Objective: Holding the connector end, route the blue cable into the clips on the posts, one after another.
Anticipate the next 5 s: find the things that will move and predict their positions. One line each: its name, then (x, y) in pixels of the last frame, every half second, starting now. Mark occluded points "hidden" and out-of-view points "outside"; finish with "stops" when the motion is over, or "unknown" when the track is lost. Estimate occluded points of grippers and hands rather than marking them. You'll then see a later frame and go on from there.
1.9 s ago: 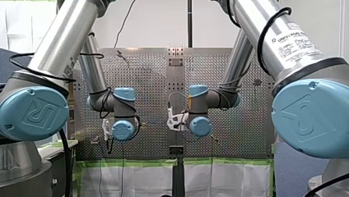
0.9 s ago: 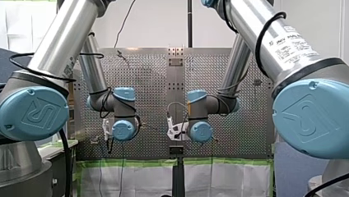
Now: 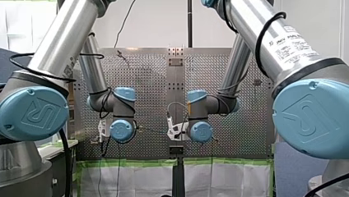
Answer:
blue cable: (119, 161) (119, 156) (119, 149) (119, 143) (119, 138) (118, 133) (116, 127) (113, 123) (108, 120) (105, 117) (103, 115)
robot's left gripper: (133, 125) (133, 118) (132, 105) (131, 102) (132, 94) (126, 81) (124, 69) (121, 65) (114, 63) (112, 57) (111, 52)
robot's right gripper: (186, 128) (187, 123) (184, 104) (178, 94) (174, 81) (172, 76) (166, 64) (163, 57) (159, 60) (154, 51) (154, 51)

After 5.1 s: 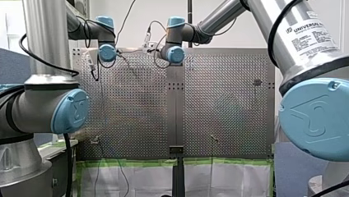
robot's left gripper: (111, 53) (111, 54) (111, 54) (111, 53) (111, 54) (111, 53) (111, 58) (111, 56) (112, 58) (111, 57) (111, 61)
robot's right gripper: (154, 50) (154, 48) (156, 49) (154, 47) (154, 51) (154, 51) (159, 52) (162, 53) (163, 53) stops

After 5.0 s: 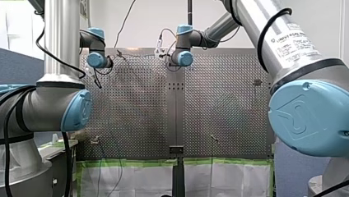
blue cable: (107, 113) (110, 114) (113, 114) stops
robot's left gripper: (111, 61) (114, 70) (112, 63) (110, 53) (115, 51) stops

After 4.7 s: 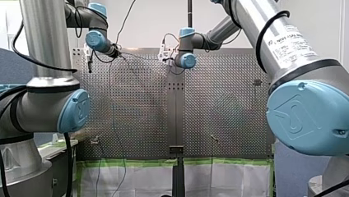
robot's left gripper: (117, 51) (118, 51) (128, 51) (129, 48) (131, 52) stops
robot's right gripper: (168, 59) (168, 60) (168, 60) (164, 57) (161, 54) (159, 54) (160, 54) (160, 55) stops

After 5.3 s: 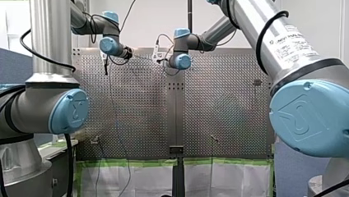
blue cable: (117, 115) (109, 108) (102, 100) (105, 91) (107, 83) (100, 79) (102, 78) (105, 76) (108, 75) (115, 73) (125, 73)
robot's left gripper: (131, 53) (136, 63) (141, 71) (145, 78) (149, 88) (153, 103) (158, 111) (163, 113) (169, 125) (174, 125) (185, 131)
robot's right gripper: (162, 60) (165, 71) (166, 82) (171, 88) (175, 96) (180, 105) (187, 113) (198, 121) (206, 135) (212, 137) (219, 140)

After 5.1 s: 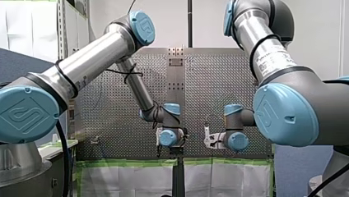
blue cable: (127, 73) (134, 76) (137, 77) (141, 79) (141, 79) (143, 80) (144, 81) (146, 82) (148, 83) stops
robot's left gripper: (186, 133) (191, 147) (195, 144) (200, 146) (204, 146) (203, 149) (202, 147) (204, 142) (209, 146) (210, 143) (210, 142)
robot's right gripper: (219, 140) (227, 141) (233, 144) (239, 142) (235, 143) (240, 142) (241, 145) (244, 144) (247, 144) stops

